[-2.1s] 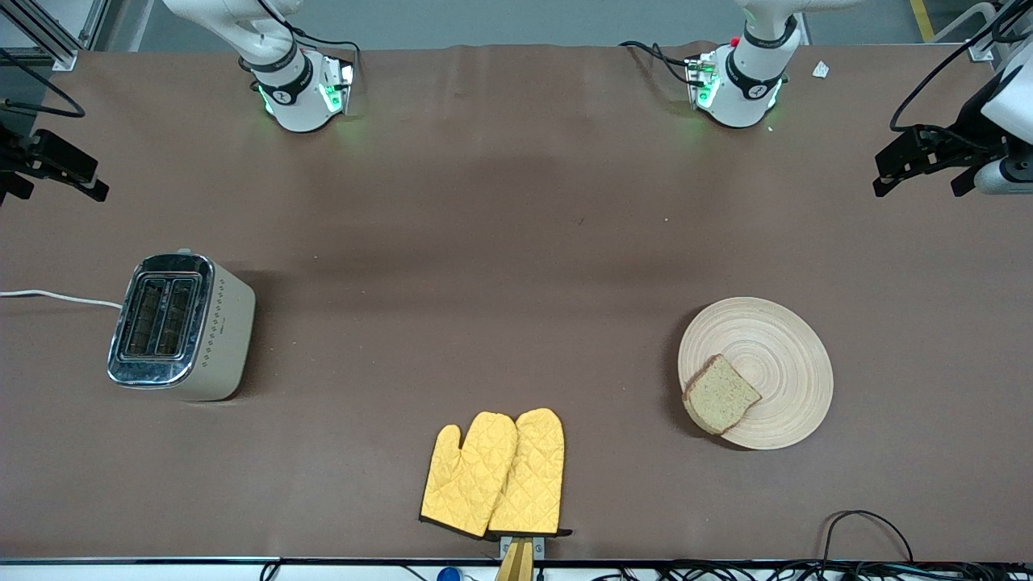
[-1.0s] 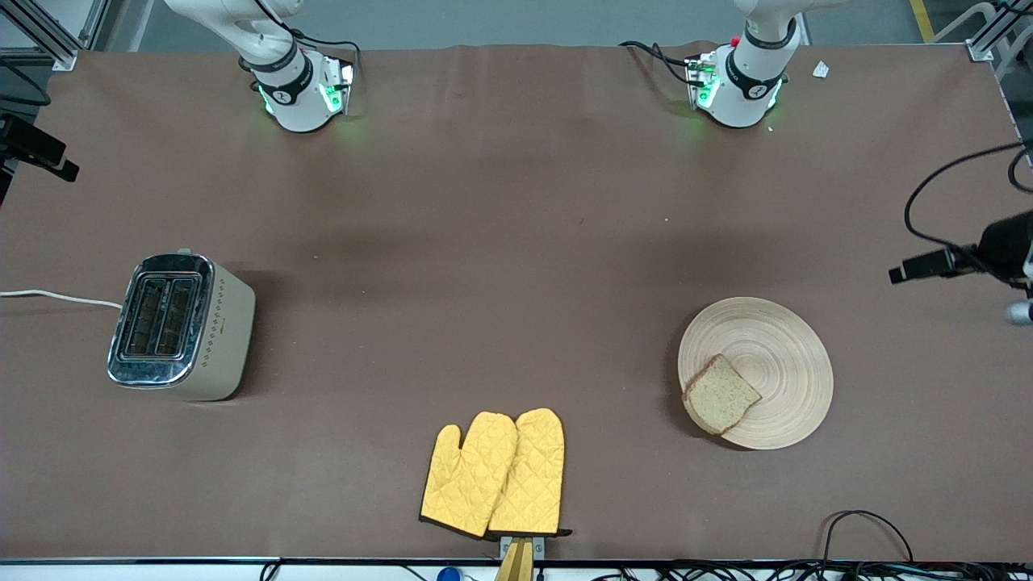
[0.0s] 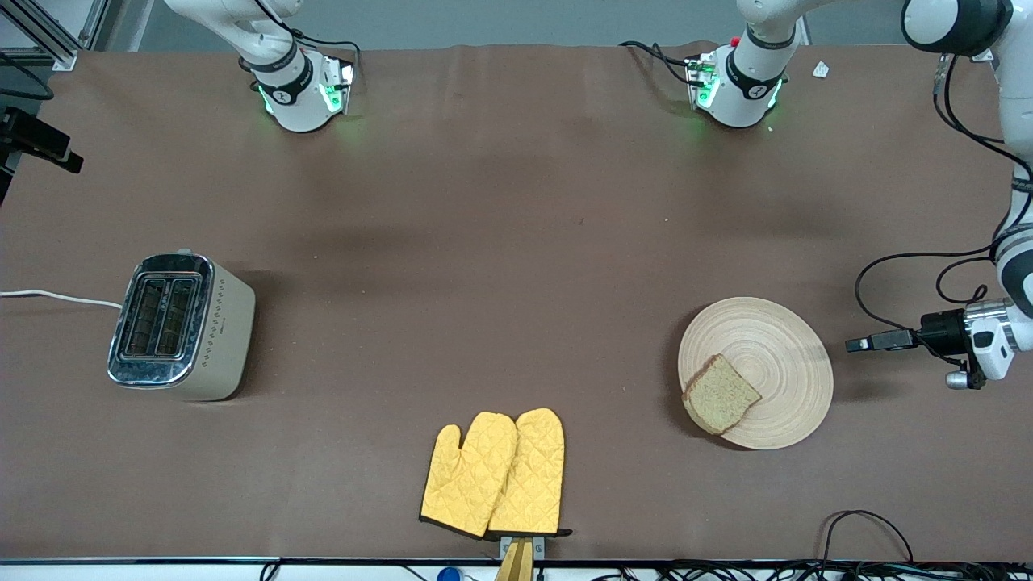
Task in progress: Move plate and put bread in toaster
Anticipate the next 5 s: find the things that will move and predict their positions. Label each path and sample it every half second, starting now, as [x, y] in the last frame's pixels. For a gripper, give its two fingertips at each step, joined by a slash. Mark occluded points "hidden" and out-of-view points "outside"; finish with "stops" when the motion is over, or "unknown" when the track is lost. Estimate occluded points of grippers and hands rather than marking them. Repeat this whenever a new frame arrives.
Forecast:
round wooden plate: [755, 373] [755, 373] [755, 373] [755, 373] [753, 373] [734, 372] [693, 363] [611, 340] [538, 315] [497, 316] [488, 314]
slice of bread: [721, 395] [721, 395] [721, 395] [721, 395] [718, 397] [697, 396] [651, 381] [565, 352] [490, 324] [453, 327] [447, 325]
robot's left gripper: [848, 348]/[862, 347] [828, 361]/[834, 359] [821, 365]/[825, 363] [818, 364]/[820, 364] [818, 364]/[819, 364] [808, 362]/[809, 363] [767, 363]/[767, 364] [680, 349]/[680, 350] [605, 330]/[607, 331] [555, 324]/[556, 326] [545, 321]/[547, 323]
robot's right gripper: [11, 159]/[79, 167] [11, 176]/[79, 183] [18, 195]/[86, 201] [7, 194]/[74, 202] [15, 198]/[82, 205] [14, 199]/[81, 206] [14, 199]/[81, 206] [40, 202]/[100, 205] [136, 250]/[190, 247] [232, 307]/[279, 306] [292, 341]/[333, 342]

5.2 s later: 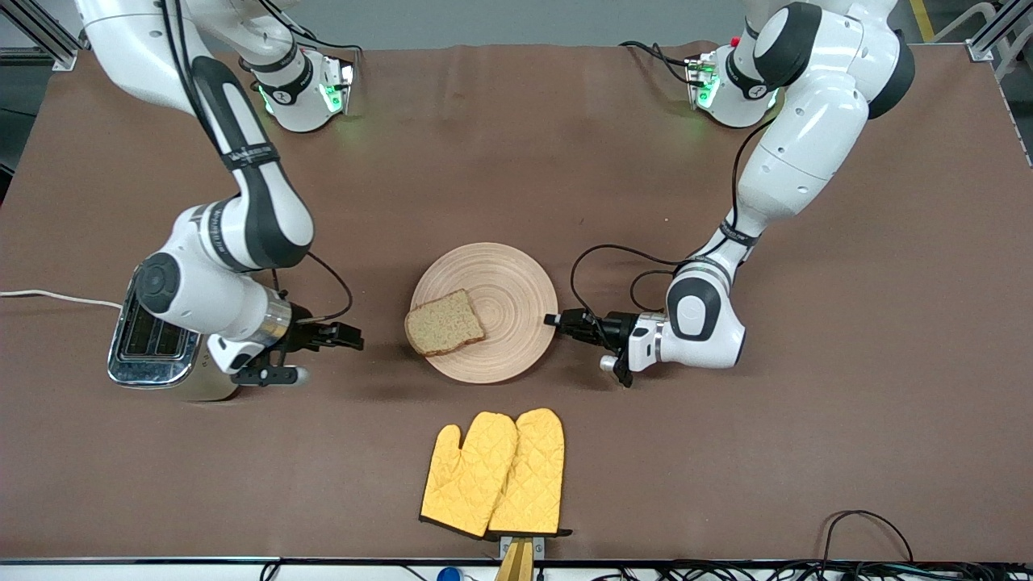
slice of bread: [444, 324] [447, 324] [447, 324] [447, 324] [447, 324] [447, 324] [448, 324] [424, 322] [335, 323] [206, 326] [128, 325]
robot's left gripper: [543, 319]/[548, 324] [572, 342]/[586, 350] [650, 373]/[670, 375] [701, 343]/[741, 341] [807, 290]/[869, 289] [883, 227]/[953, 225] [889, 213]/[960, 209] [894, 211]/[965, 207] stops
robot's right gripper: [319, 346]/[360, 345] [376, 341]/[417, 331] [399, 336]/[439, 322] [396, 341]/[430, 326] [402, 340]/[428, 328] [410, 337]/[424, 331] [415, 335]/[420, 332] [412, 329]/[415, 328] [299, 325]/[302, 323] [154, 342]/[158, 341] [57, 312]/[63, 312]

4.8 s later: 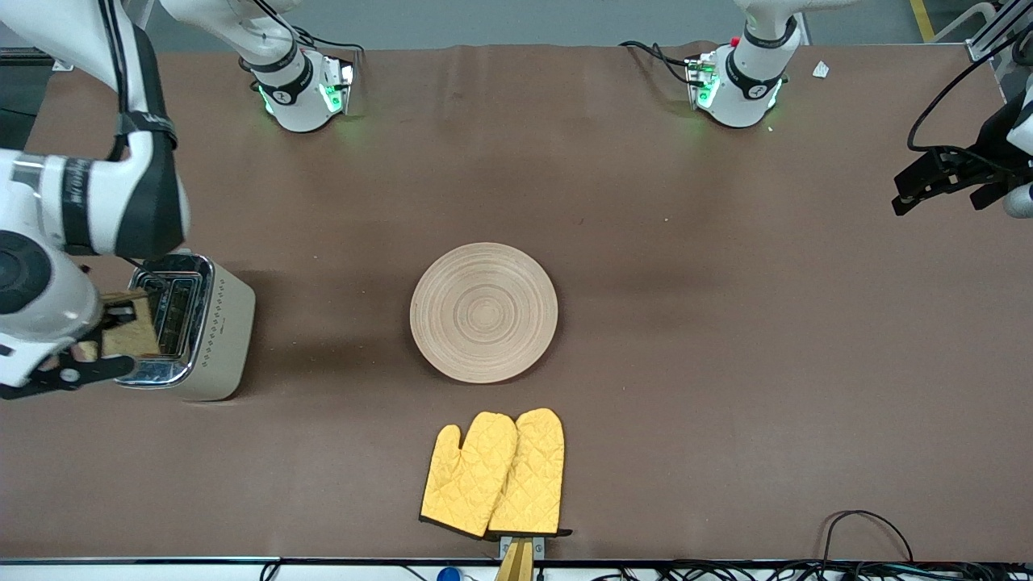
slice of bread: [124, 326] [136, 323] [147, 321] [162, 324] [166, 326] stops
robot's right gripper: [86, 330]/[92, 329] [71, 301]/[76, 301] [109, 306]/[114, 305] [126, 330]/[131, 329] [136, 331]/[140, 330] [144, 321]/[164, 320] [97, 311]/[163, 310] [108, 303]/[172, 301] [70, 289]/[131, 291] [3, 196]/[73, 198] [13, 186]/[85, 190]

